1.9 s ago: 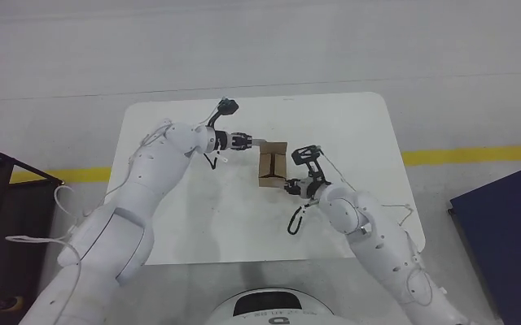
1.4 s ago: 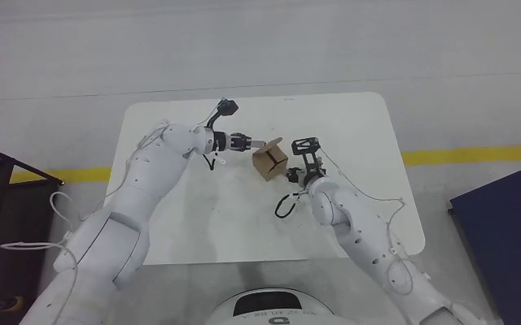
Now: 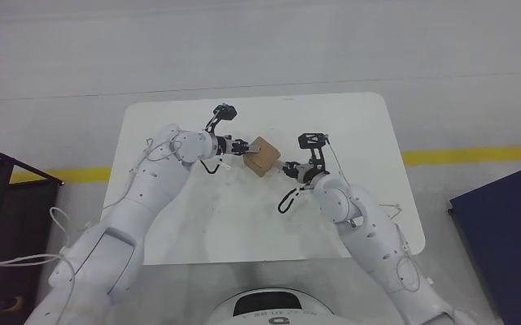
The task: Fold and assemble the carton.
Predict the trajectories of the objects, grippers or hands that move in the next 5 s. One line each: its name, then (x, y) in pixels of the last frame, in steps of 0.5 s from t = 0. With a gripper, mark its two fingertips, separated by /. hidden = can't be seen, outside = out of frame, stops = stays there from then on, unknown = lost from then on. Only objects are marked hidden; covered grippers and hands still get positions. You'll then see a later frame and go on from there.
left gripper: (260, 149)/(258, 150) (262, 150)/(261, 151) (264, 150)/(262, 152) (265, 150)/(263, 152) (266, 149)/(264, 151) (247, 129)/(246, 131) (243, 130)/(242, 132) (249, 138)/(248, 140) (255, 142)/(254, 143) stops
right gripper: (275, 163)/(275, 165) (273, 164)/(273, 165) (271, 164)/(271, 166) (270, 162)/(270, 164) (277, 155)/(277, 157) (259, 152)/(259, 155) (249, 151)/(249, 153) stops

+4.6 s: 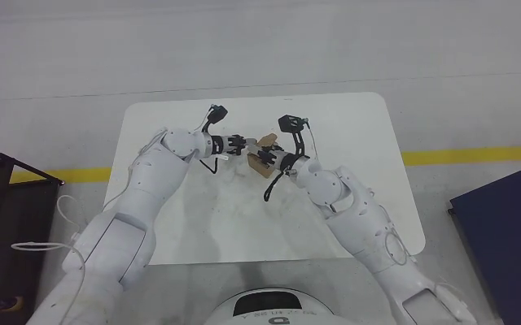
brown cardboard carton: (265, 157) (266, 157) (267, 158) (269, 158) (271, 157) (274, 156) (275, 155) (276, 152) (270, 153) (261, 156) (258, 158)

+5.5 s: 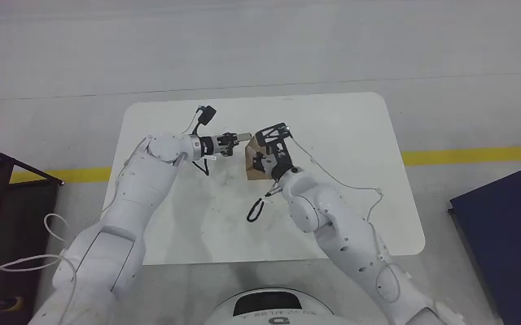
left gripper: (252, 136)/(251, 138) (249, 136)/(248, 138) (249, 141)/(247, 142) (248, 145)/(247, 147) (247, 149)/(246, 151) (252, 152)/(250, 154) (254, 153)/(253, 154) stops
right gripper: (247, 150)/(248, 152) (243, 156)/(244, 158) (253, 150)/(253, 152) (262, 144)/(263, 146) (272, 138)/(272, 141) (270, 142)/(270, 144) (272, 147)/(272, 150) (269, 152)/(269, 155) (270, 154)/(270, 156) (276, 152)/(276, 155) (271, 156)/(271, 158)

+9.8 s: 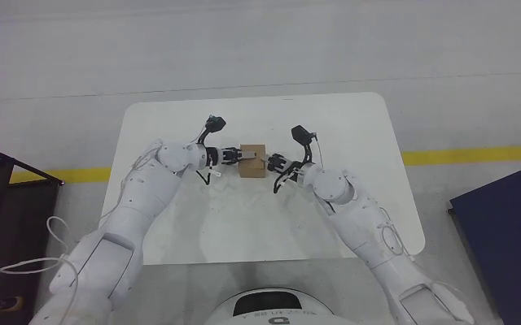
right gripper: (260, 157)/(260, 159) (262, 154)/(262, 157) (263, 153)/(263, 156) (264, 157)/(264, 159) (263, 162)/(263, 163) (263, 159)/(263, 161) (262, 157)/(262, 160) (258, 159)/(258, 161) (257, 157)/(257, 160) (260, 149)/(260, 152) (260, 146)/(260, 148)

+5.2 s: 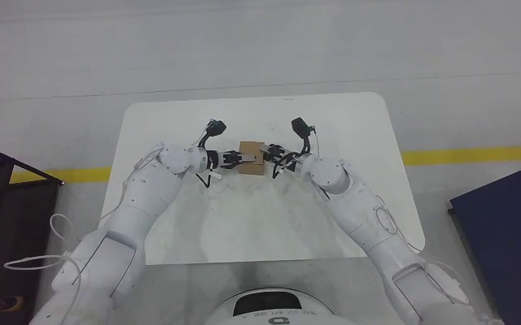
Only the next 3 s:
left gripper: (256, 158)/(254, 159) (256, 158)/(254, 159) (249, 145)/(248, 147) (239, 132)/(238, 134) (213, 119)/(212, 122) (208, 117)/(207, 119) (208, 117)/(207, 119)
right gripper: (259, 146)/(259, 149) (262, 151)/(262, 154) (269, 145)/(269, 148) (271, 142)/(271, 144) (252, 148)/(252, 151) (249, 149)/(249, 152) (271, 147)/(271, 149)

